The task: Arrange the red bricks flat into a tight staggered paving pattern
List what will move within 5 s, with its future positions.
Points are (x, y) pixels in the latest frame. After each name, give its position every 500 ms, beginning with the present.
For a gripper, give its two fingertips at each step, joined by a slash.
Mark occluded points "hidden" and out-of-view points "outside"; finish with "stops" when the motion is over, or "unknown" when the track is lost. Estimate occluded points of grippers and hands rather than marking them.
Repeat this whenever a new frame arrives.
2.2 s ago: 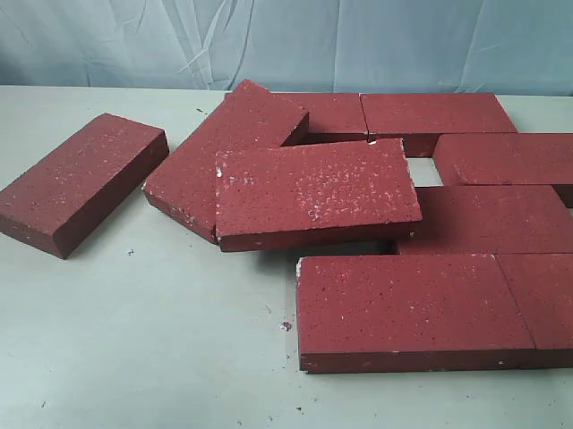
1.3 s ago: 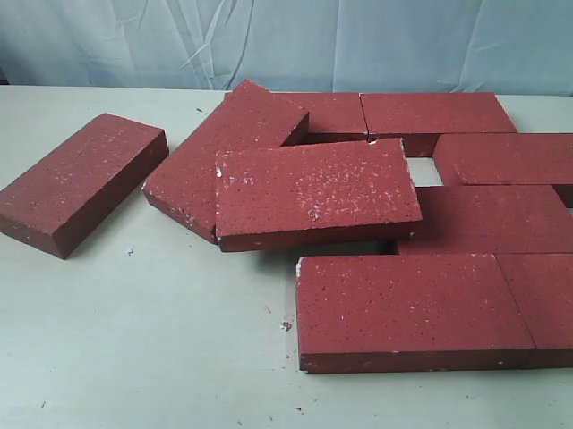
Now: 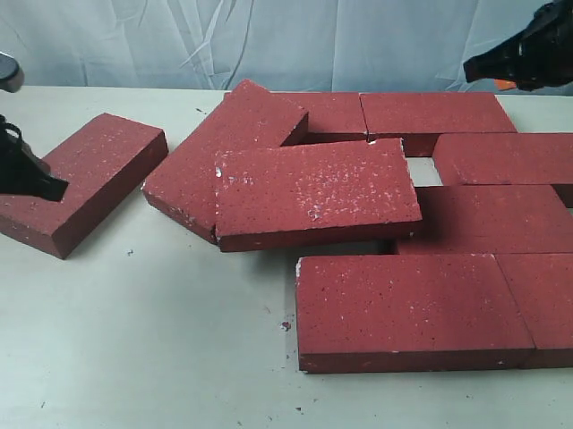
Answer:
red brick: (227, 161) (227, 161) (227, 161) (227, 161) (225, 161) (215, 149) (176, 139) (136, 158) (140, 172) stops
red brick with white speckles: (316, 194) (316, 194) (316, 194) (316, 194) (315, 195) (316, 193) (307, 202) (292, 222) stops
robot's left gripper: (47, 173)/(48, 174) (119, 223)/(119, 224) (143, 241)/(144, 242) (156, 244)/(156, 244) (168, 226)/(168, 226) (165, 208)/(165, 209) (117, 175)/(117, 175) (6, 165)/(6, 165) (36, 143)/(36, 143) (184, 206)/(184, 206) (165, 238)/(165, 238)
robot's right gripper: (497, 82)/(497, 82) (373, 50)/(373, 50) (316, 66)/(316, 66) (301, 89)/(301, 89) (289, 103)/(289, 103) (281, 102)/(281, 102) (260, 96)/(260, 96) (213, 123)/(234, 115) (298, 84)/(298, 84) (347, 150)/(347, 150) (343, 221)/(343, 221)

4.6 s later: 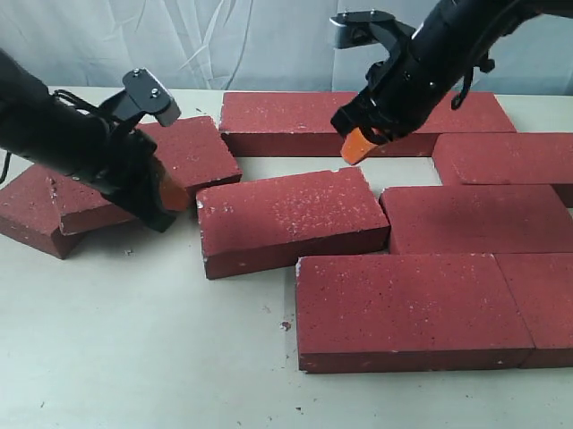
red brick: (81, 183) (81, 183) (81, 183) (79, 182) (78, 181) (78, 181) (78, 181) (66, 174) (60, 171) stops
red brick: (141, 173) (141, 173) (141, 173) (138, 171) (137, 170) (137, 170) (137, 170) (122, 160) (116, 153) (114, 148) (114, 148)
red brick with white speckles: (292, 222) (292, 222) (292, 222) (292, 215) (292, 211) stops
robot's left gripper: (188, 204)/(188, 204) (157, 244)/(158, 244) (189, 258)/(189, 258) (203, 218)/(203, 218) (143, 155)/(143, 155) (187, 126)/(187, 126) (189, 188)/(189, 188) (177, 188)/(177, 188) (145, 142)/(145, 142) (165, 244)/(166, 244) (201, 252)/(201, 252)
robot's right gripper: (345, 159)/(345, 159) (347, 228)/(347, 227) (353, 249)/(353, 249) (351, 219)/(352, 219) (338, 213)/(338, 213) (331, 198)/(331, 197) (331, 196)/(331, 196) (331, 194)/(331, 194) (334, 192)/(334, 192) (346, 219)/(346, 219) (349, 251)/(349, 251)

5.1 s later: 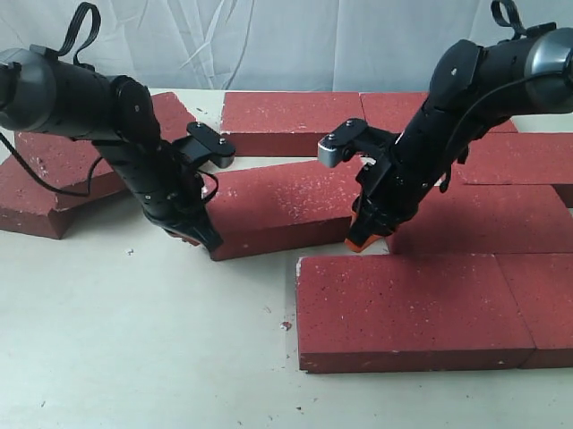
red brick with white speckles: (293, 207) (296, 195) (296, 185) (296, 176) (296, 170) (297, 172) (302, 172) (315, 173) (315, 173) (323, 172) (332, 171)
robot's left gripper: (204, 243)/(205, 244) (211, 222)/(212, 222) (216, 207)/(216, 207) (215, 190)/(215, 190) (211, 197)/(211, 198) (209, 195)/(209, 196) (215, 187)/(216, 188) (231, 189)/(231, 190) (207, 189)/(207, 189) (222, 179)/(222, 179) (251, 184)/(251, 185)
robot's right gripper: (349, 247)/(349, 247) (346, 224)/(346, 224) (344, 211)/(344, 210) (340, 201)/(340, 201) (339, 191)/(340, 190) (344, 195)/(344, 195) (344, 179)/(345, 179) (344, 180)/(345, 180) (400, 163)/(400, 163) (469, 129)/(469, 129) (468, 128)/(468, 127)

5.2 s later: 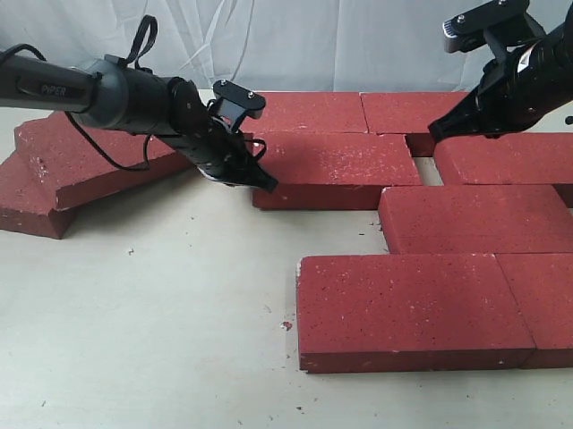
red brick with white speckles: (336, 171) (342, 171) (351, 171) (364, 171) (373, 171) stops
robot's left gripper: (253, 182)/(254, 183) (260, 185)/(260, 186) (272, 186)/(272, 186) (289, 187)/(289, 187) (298, 187)/(298, 187) (279, 182)/(279, 183) (248, 152)/(249, 152) (91, 86)/(92, 86) outside/(47, 118) outside/(41, 111) (29, 163)/(64, 123)
robot's right gripper: (467, 127)/(468, 127) (464, 124)/(464, 124) (462, 123)/(462, 123) (460, 120)/(460, 119) (458, 118)/(459, 118) (458, 118)/(458, 118) (454, 112)/(454, 112) (440, 122)/(440, 122) (431, 131)/(431, 131) stops

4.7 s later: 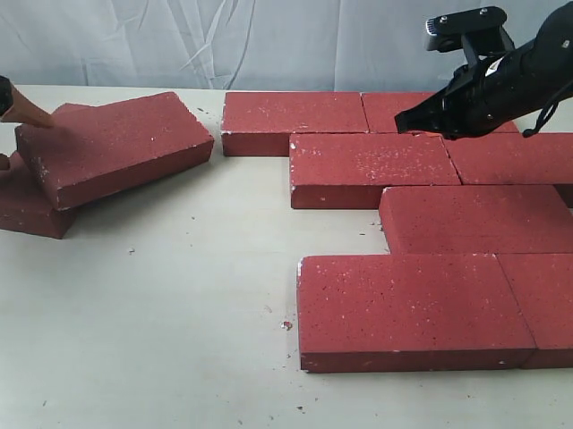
red brick: (114, 148) (114, 148) (120, 148) (134, 125) (158, 130) (173, 177) (176, 229) (175, 256) stops
robot's left gripper: (17, 162)/(56, 124) (33, 163)/(66, 124) (42, 155)/(64, 127) (65, 119)/(74, 86) (73, 132)/(88, 107) (99, 170)/(120, 157) (100, 196)/(122, 185) (12, 157)/(43, 157) (8, 137)/(8, 137) (31, 230)/(32, 230) (63, 270)/(63, 270)
robot's right gripper: (429, 128)/(430, 128) (429, 127)/(430, 127) (429, 125)/(430, 125) (429, 125)/(430, 125) (440, 158)/(440, 158) (439, 167)/(440, 167) (436, 164)/(436, 164) (435, 163)/(435, 163) (421, 162)/(422, 162) (337, 180)/(337, 180) (289, 228)/(290, 228)

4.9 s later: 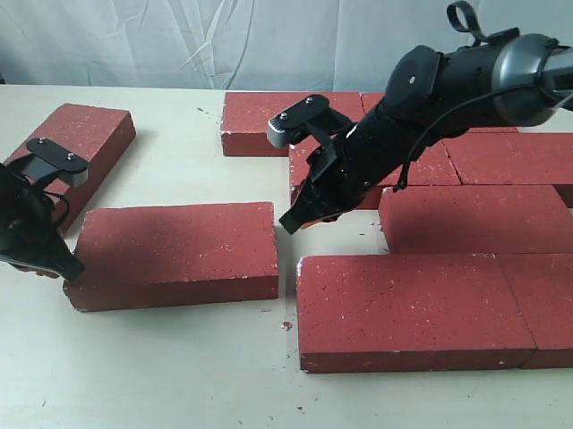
red brick: (175, 256) (174, 256) (175, 252) (184, 244) (195, 243) (195, 243) (196, 243) (199, 238) stops
robot's left gripper: (62, 271)/(62, 271) (67, 262)/(67, 262) (79, 260)/(79, 260) (92, 249)/(92, 250) (100, 240)/(100, 240) (104, 225)/(104, 226) (107, 227)/(107, 227) (121, 219)/(121, 220) (111, 189)/(111, 189) (98, 239)/(99, 239) (114, 238)/(115, 238)
robot's right gripper: (296, 219)/(296, 219) (284, 238)/(284, 238) (274, 239)/(274, 239) (283, 233)/(284, 233) (309, 228)/(309, 228) (338, 212)/(338, 212) (326, 221)/(326, 221) (320, 220)/(321, 220) (290, 240)/(290, 240) (255, 305)/(255, 305) (272, 275)/(272, 275)

